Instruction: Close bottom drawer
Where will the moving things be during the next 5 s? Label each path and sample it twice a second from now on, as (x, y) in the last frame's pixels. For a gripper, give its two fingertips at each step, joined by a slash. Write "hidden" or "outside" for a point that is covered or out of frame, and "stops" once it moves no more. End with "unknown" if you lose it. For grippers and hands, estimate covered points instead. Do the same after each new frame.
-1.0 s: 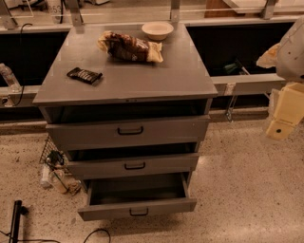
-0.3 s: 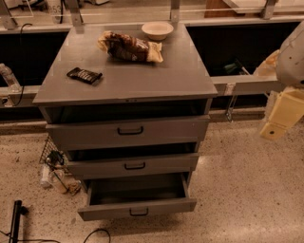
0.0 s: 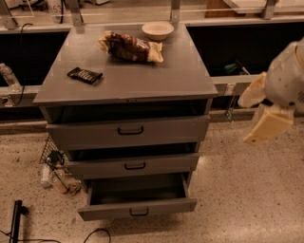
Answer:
robot gripper with yellow fingers: (239, 103)/(246, 141) (204, 157)/(206, 165) (174, 174)/(176, 179) (172, 176)/(173, 181) (168, 182)/(169, 187) (162, 191)/(164, 195) (157, 199)/(159, 204) (163, 206)/(164, 211) (165, 212)/(167, 216) (166, 212)/(168, 216) (167, 207)/(168, 212)

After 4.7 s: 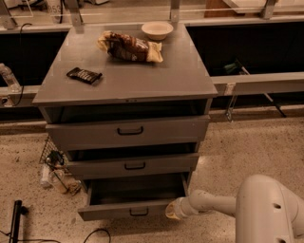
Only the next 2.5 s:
gray drawer with black handle: (137, 197) (137, 193) (136, 189) stops
robot gripper with yellow fingers: (166, 212)/(168, 216) (167, 204)/(169, 209) (168, 197)/(170, 202) (170, 193)/(172, 198) (174, 195)/(175, 200) (177, 200)/(179, 204)

